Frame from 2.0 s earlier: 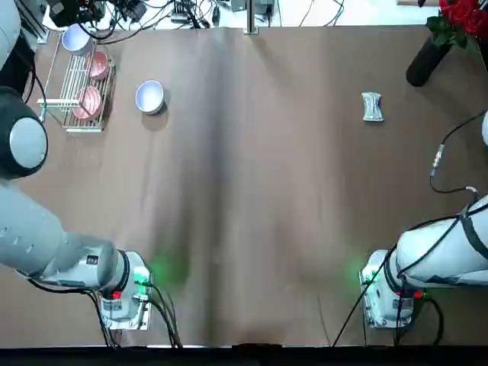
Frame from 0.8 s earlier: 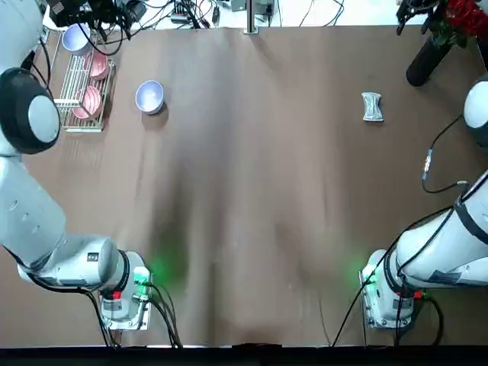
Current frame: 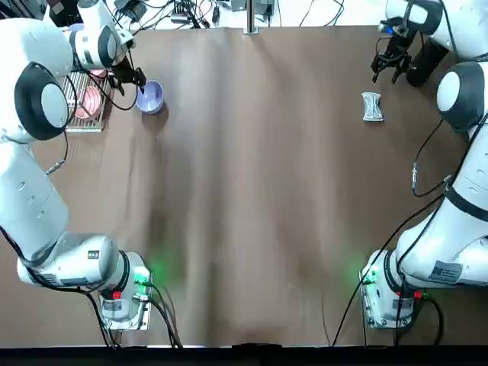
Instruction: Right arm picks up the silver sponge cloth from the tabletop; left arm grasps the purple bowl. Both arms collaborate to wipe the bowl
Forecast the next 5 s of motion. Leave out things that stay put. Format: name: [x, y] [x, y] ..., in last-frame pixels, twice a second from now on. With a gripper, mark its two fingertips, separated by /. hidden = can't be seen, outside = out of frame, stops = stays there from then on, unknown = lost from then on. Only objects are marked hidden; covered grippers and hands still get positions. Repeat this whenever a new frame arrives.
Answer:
purple bowl: [150, 98] [150, 98] [150, 98] [149, 99] [164, 88] [200, 81] [235, 91] [256, 104] [272, 114] stops
silver sponge cloth: [372, 107] [372, 107] [372, 107] [372, 107] [372, 108] [371, 108] [353, 102] [325, 95] [300, 91] [283, 102] [276, 112]
left gripper: [124, 95]/[143, 93] [125, 102]/[143, 99] [131, 106]/[140, 103] [135, 104]/[138, 102] [149, 91]/[152, 90] [185, 86]/[188, 84] [219, 97]/[222, 95] [242, 109]/[245, 108] [259, 118]/[262, 117] stops
right gripper: [374, 82]/[393, 83] [370, 98]/[384, 100] [368, 104]/[380, 106] [368, 106]/[379, 107] [370, 107]/[377, 108] [371, 107]/[375, 108] [352, 102]/[356, 103] [324, 95]/[328, 96] [299, 90]/[303, 91] [282, 101]/[286, 102] [277, 110]/[280, 112]

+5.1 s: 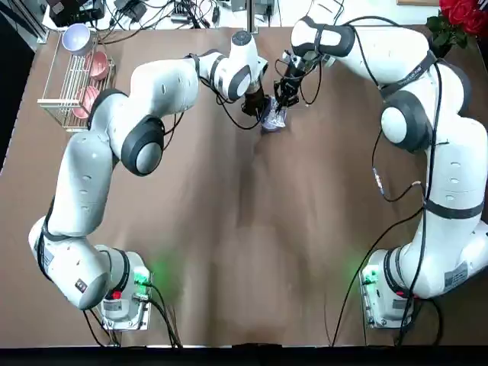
purple bowl: [272, 114] [272, 114] [272, 114] [272, 113] [272, 113] [272, 112] [272, 112] [272, 112] [271, 110] [262, 100] [225, 82]
silver sponge cloth: [275, 114] [274, 114] [274, 117] [274, 116] [275, 112] [275, 111] [275, 113] [276, 114] [300, 100] [345, 83] [368, 99]
left gripper: [259, 118]/[262, 117] [259, 118]/[262, 117] [259, 118]/[262, 117] [259, 118]/[262, 116] [259, 117]/[262, 116] [259, 117]/[262, 115] [259, 117]/[262, 115] [258, 117]/[261, 115] [257, 115]/[260, 114] [248, 105]/[251, 103] [210, 84]/[213, 83]
right gripper: [276, 111]/[280, 113] [274, 115]/[278, 117] [273, 119]/[277, 120] [274, 117]/[278, 119] [276, 111]/[280, 113] [276, 111]/[280, 112] [276, 114]/[280, 115] [277, 116]/[281, 117] [299, 99]/[303, 100] [345, 82]/[348, 84] [367, 99]/[371, 101]

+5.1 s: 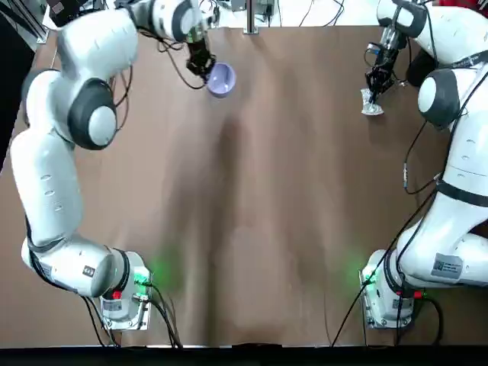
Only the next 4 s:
purple bowl: [220, 79] [185, 89] [161, 101] [159, 103] stops
silver sponge cloth: [371, 101] [367, 112] stops
left gripper: [205, 82]/[208, 80] [171, 90]/[174, 88] [147, 101]/[150, 99] [140, 97]/[150, 97] [132, 94]/[150, 95] [124, 80]/[145, 81] [119, 52]/[141, 55] [105, 37]/[127, 38] [88, 27]/[108, 26]
right gripper: [370, 101]/[374, 103] [365, 108]/[375, 109] [364, 86]/[384, 91] outside outside [429, 6]/[451, 7] stops

